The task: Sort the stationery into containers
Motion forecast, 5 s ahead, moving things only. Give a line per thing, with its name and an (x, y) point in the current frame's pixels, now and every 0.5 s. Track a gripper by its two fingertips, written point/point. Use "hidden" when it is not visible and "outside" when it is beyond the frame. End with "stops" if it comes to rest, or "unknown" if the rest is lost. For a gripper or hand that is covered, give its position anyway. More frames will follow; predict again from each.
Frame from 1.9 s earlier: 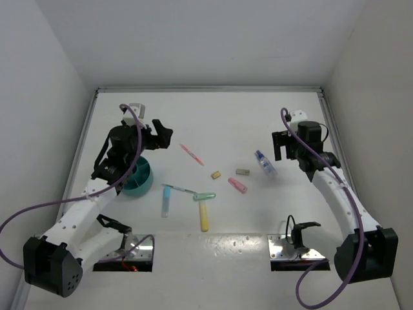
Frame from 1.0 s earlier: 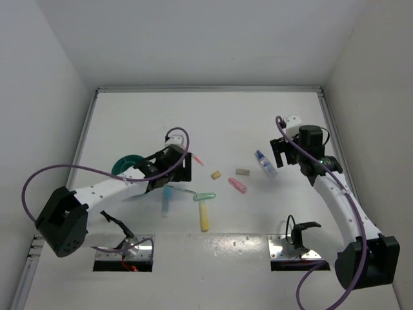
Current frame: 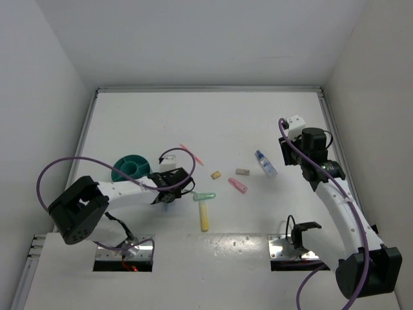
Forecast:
blue highlighter: (166, 201) (169, 203) hidden hidden hidden (122, 156) (122, 159) (122, 162) (123, 163) (125, 165) (127, 168)
robot's left gripper: (161, 191)/(173, 190) (169, 188)/(175, 187) (134, 147)/(140, 144) (117, 146)/(122, 142) (115, 147)/(120, 144) (115, 148)/(119, 145) (109, 151)/(113, 147) (107, 152)/(111, 148) (108, 152)/(111, 148) (111, 152)/(115, 149) (111, 155)/(117, 150)

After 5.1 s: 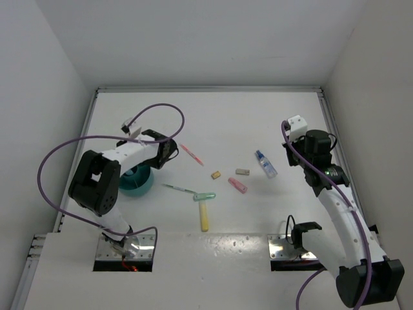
yellow highlighter: (203, 216) (203, 216) (203, 216) (203, 216) (203, 216) (203, 216) (205, 212) (206, 201) hidden hidden hidden
robot's left gripper: (110, 155)/(117, 150) (140, 130)/(163, 123) (208, 130)/(209, 131) (202, 204)/(217, 209) (192, 202)/(206, 204) (196, 204)/(208, 206) (204, 204)/(209, 204) (198, 174)/(203, 174) (111, 145)/(116, 142) (113, 145)/(118, 142) (117, 140)/(122, 138)
robot's right gripper: (287, 149)/(287, 149) (283, 150)/(290, 147) (286, 150)/(286, 150) (282, 156)/(286, 154) (282, 156)/(286, 154) (282, 155)/(287, 153) (282, 155)/(287, 153) (284, 154)/(286, 153) stops

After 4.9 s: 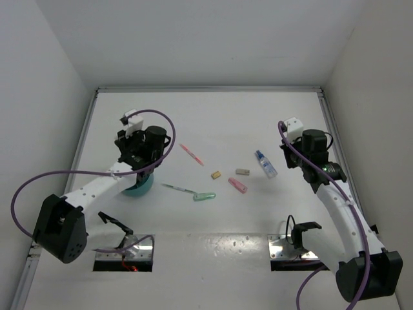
robot's left gripper: (116, 141)/(121, 138) (115, 142)/(120, 140) (118, 146)/(123, 144) (121, 149)/(126, 147) (115, 150)/(129, 144) (135, 122)/(135, 122) (183, 151)/(192, 150) (187, 151)/(195, 147) (187, 152)/(195, 147) (183, 153)/(191, 149) (183, 152)/(190, 148)

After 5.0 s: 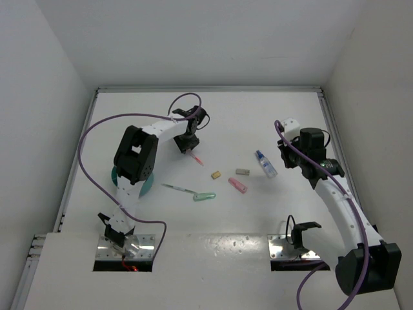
orange pen: (192, 155) (191, 155) (164, 131) hidden hidden hidden hidden hidden hidden hidden (119, 161)
robot's left gripper: (183, 152)/(190, 148) (186, 150)/(187, 149) (165, 118)/(166, 117) (103, 152)/(105, 151) (91, 155)/(92, 154) (96, 146)/(98, 145) (101, 145)/(102, 144) (105, 152)/(106, 151) (108, 157)/(109, 156) (104, 159)/(109, 155) (96, 138)/(96, 138)
robot's right gripper: (282, 155)/(285, 154) (282, 155)/(286, 153) (261, 171)/(275, 158) (234, 158)/(235, 157) (234, 160)/(235, 159) (234, 162)/(235, 161) stops

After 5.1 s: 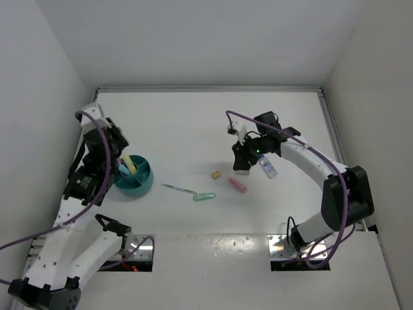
thin green pen: (179, 189) (179, 189) (179, 189) (179, 189) (179, 189) (180, 189) (182, 189) hidden hidden (97, 151) (99, 158)
robot's left gripper: (113, 130)/(119, 128) (151, 146)/(154, 146) (83, 161)/(98, 154) (84, 169)/(99, 161) (84, 169)/(100, 161) (84, 169)/(100, 161) (84, 169)/(100, 161) (84, 169)/(99, 161) (86, 169)/(101, 161) stops
robot's right gripper: (233, 168)/(236, 163) (214, 166)/(214, 166) (174, 172)/(177, 165) (177, 189)/(180, 182) (176, 189)/(178, 182) (177, 190)/(177, 189) (187, 176)/(188, 176) (141, 126)/(141, 126) (113, 143)/(113, 143) (97, 150)/(97, 150) (97, 156)/(98, 155)

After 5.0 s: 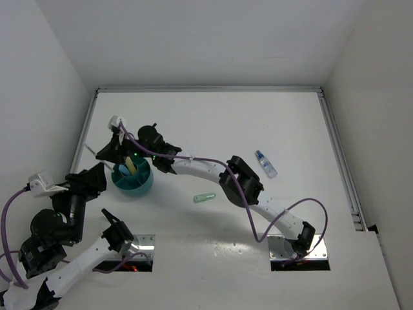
thin green pen: (99, 158) (101, 161) (105, 166) (108, 170) hidden hidden (119, 169) hidden hidden hidden hidden
robot's left gripper: (88, 168)/(103, 161) (88, 168)/(103, 161) (88, 168)/(103, 161) (88, 168)/(103, 161) (88, 168)/(103, 161) (91, 167)/(102, 162) (142, 154)/(151, 154) (181, 167)/(183, 167) (164, 157)/(180, 165) (163, 155)/(172, 159) (159, 153)/(167, 156)
robot's right gripper: (97, 156)/(98, 155) (100, 160)/(100, 159) (105, 164)/(105, 164) (105, 167)/(106, 164) (104, 168)/(105, 164) (102, 154)/(102, 151) (184, 136)/(191, 122) (239, 181)/(238, 177) (220, 174)/(216, 166) (217, 178)/(213, 171) (215, 178)/(213, 175)

